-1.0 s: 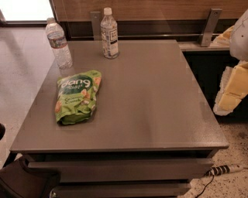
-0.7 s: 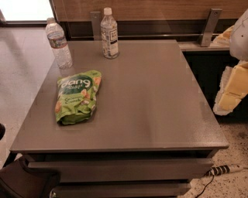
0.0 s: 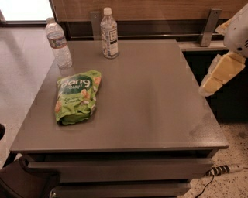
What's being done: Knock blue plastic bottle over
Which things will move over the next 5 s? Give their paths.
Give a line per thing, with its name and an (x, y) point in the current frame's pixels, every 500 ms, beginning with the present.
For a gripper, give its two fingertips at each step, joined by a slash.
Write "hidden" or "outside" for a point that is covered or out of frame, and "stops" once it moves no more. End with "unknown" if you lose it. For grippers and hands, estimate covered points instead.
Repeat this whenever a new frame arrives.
robot gripper with yellow fingers: (203, 92)/(216, 30) (188, 72)/(216, 20) (170, 55)/(206, 11) (154, 40)/(192, 2) (147, 37)/(185, 0) (141, 37)/(174, 5) (129, 38)/(157, 12) (118, 40)/(144, 16) (107, 44)/(132, 20) (102, 44)/(126, 23) (97, 44)/(120, 26)

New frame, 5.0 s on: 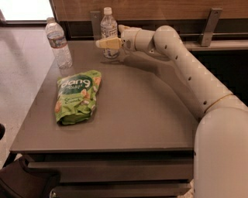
plastic bottle with blue and white label: (110, 35) (109, 35) (108, 36) (108, 35) (116, 32) (120, 29) (123, 28) (121, 34) (121, 41) (119, 47) (117, 53)
robot gripper with yellow fingers: (97, 44)/(120, 26) (100, 38)/(107, 30) (100, 38)/(105, 31) (100, 38)/(106, 30) (107, 36)/(112, 28) (111, 34)/(116, 26) (114, 34)/(118, 26) (113, 40)/(117, 32) (114, 47)/(117, 39) (112, 53)/(116, 45) (110, 58)/(114, 50)

